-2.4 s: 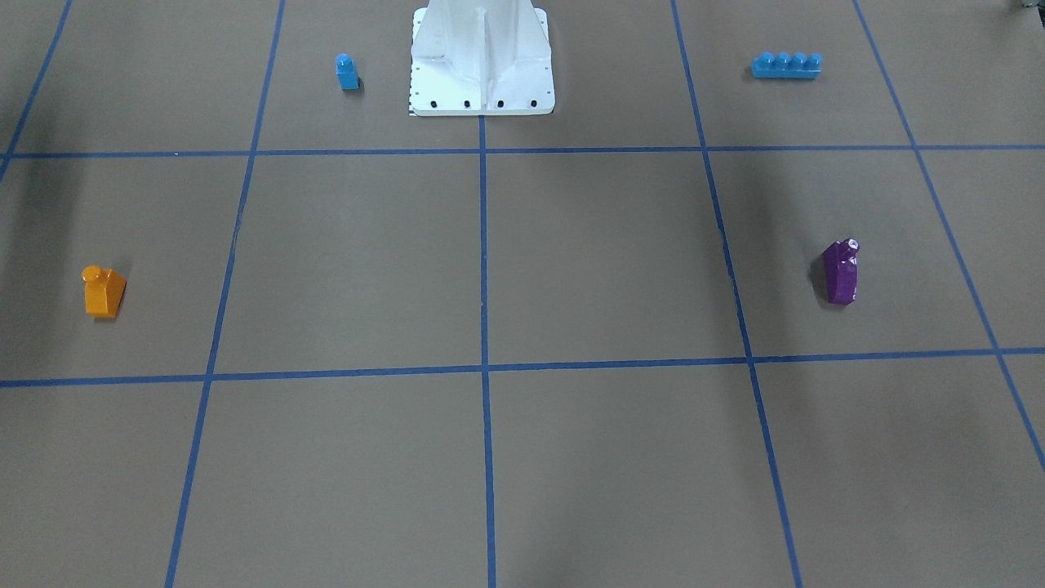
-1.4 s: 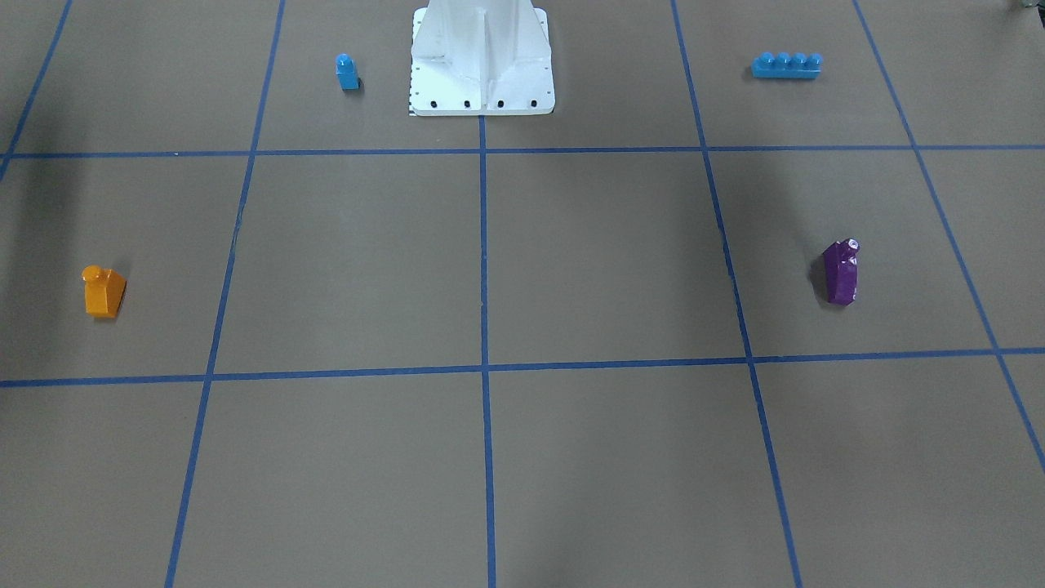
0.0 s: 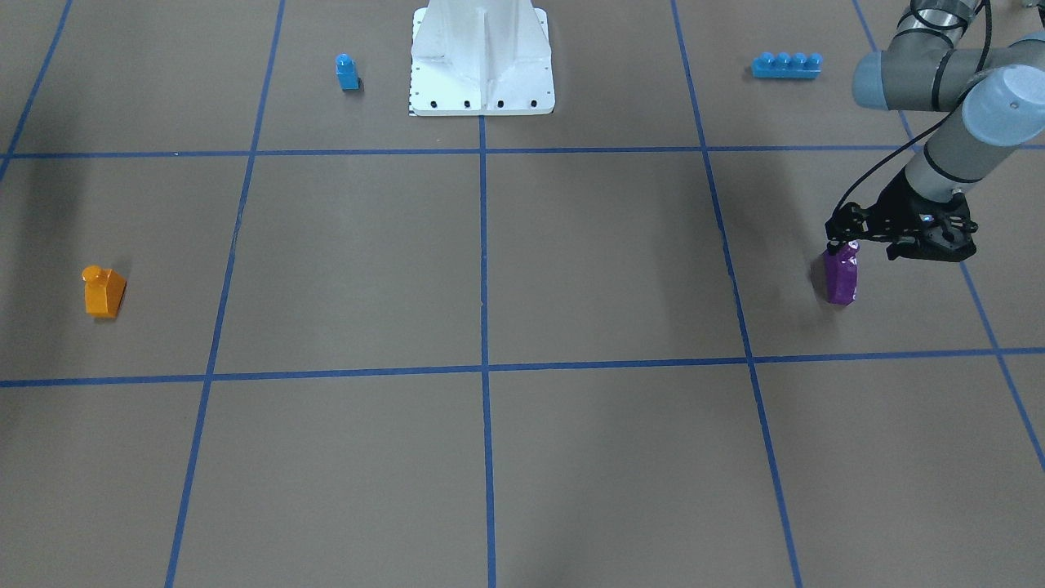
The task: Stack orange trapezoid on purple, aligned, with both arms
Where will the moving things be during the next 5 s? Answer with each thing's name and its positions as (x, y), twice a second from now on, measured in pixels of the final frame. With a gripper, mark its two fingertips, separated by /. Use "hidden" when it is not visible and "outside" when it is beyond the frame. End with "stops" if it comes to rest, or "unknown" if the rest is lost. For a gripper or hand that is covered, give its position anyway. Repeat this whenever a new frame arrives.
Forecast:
purple trapezoid block: (841, 271) (827, 275) (812, 280) (798, 284) (699, 297) (591, 312) (492, 325) stops
robot's left gripper: (885, 257)/(830, 253) (866, 269)/(817, 264) (843, 267)/(823, 264) (812, 274)/(791, 271) (699, 283)/(676, 276) (550, 296)/(529, 286) (508, 321)/(488, 310) (504, 326)/(483, 314) (534, 349)/(479, 321) (627, 357)/(553, 327) (824, 347)/(738, 311)
robot's right gripper: outside outside outside outside outside outside outside outside outside (38, 269)/outside (105, 270)/(45, 271)

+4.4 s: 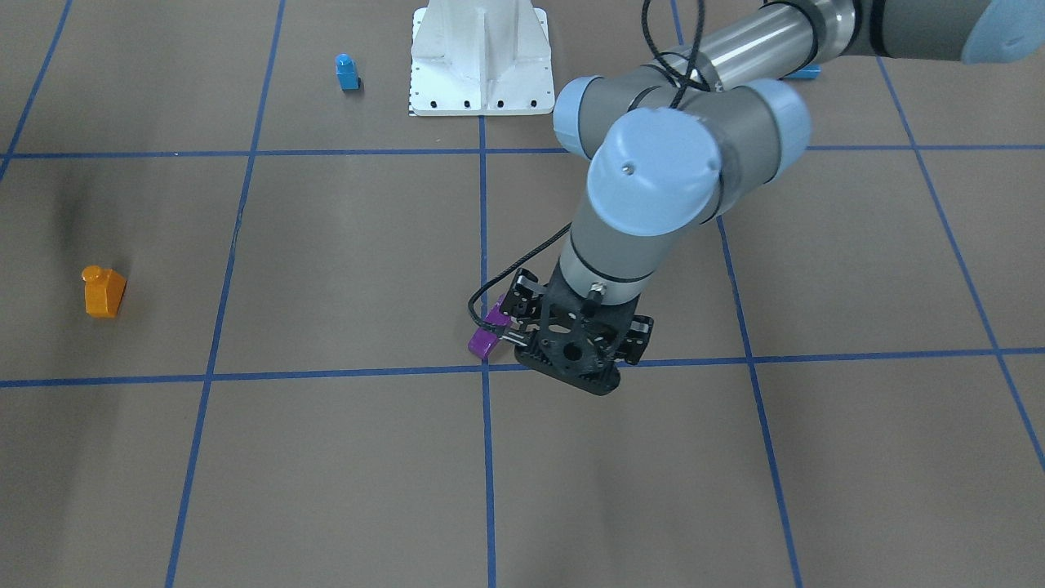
orange trapezoid block: (103, 292) (103, 292) (103, 292) (103, 292) (103, 292) (98, 293) (106, 296) (251, 316) (359, 325) (410, 316) (460, 307)
robot's left gripper: (597, 362)/(527, 333) (776, 348)/(692, 312) (880, 347)/(791, 310) (899, 345)/(810, 309) (899, 343)/(811, 308) (898, 341)/(810, 306) (913, 340)/(825, 306) (1013, 339)/(925, 305) outside/(1004, 293) outside/(1020, 283) outside/(1019, 282)
robot's right gripper: outside (97, 268)/(36, 270) (121, 277)/(62, 278) (142, 288)/(86, 290) (138, 291)/(95, 292) (125, 292)/(101, 292) (120, 294)/(98, 294) (245, 320)/(222, 318) (411, 317)/(389, 309) (514, 309)/(494, 297) (514, 312)/(497, 298)

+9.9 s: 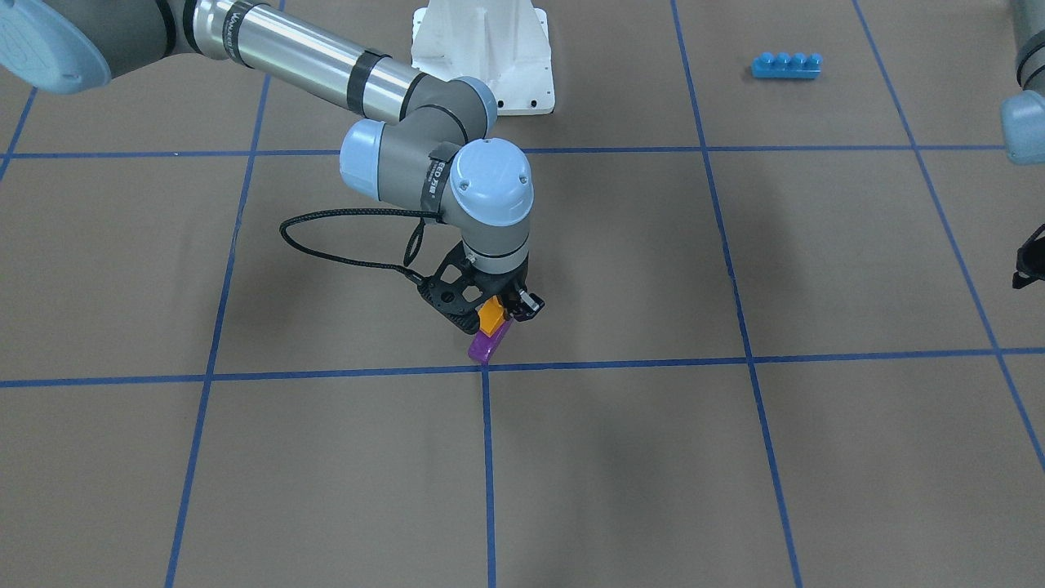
robot's left gripper: outside/(1018, 283) outside/(1018, 284) outside/(1018, 284) outside/(1019, 285) outside/(1030, 284) outside outside outside stops
robot's right gripper: (512, 320)/(496, 307) (511, 321)/(493, 307) (522, 326)/(478, 291) (494, 300)/(444, 266) (295, 244)/(228, 224) outside outside outside outside outside outside

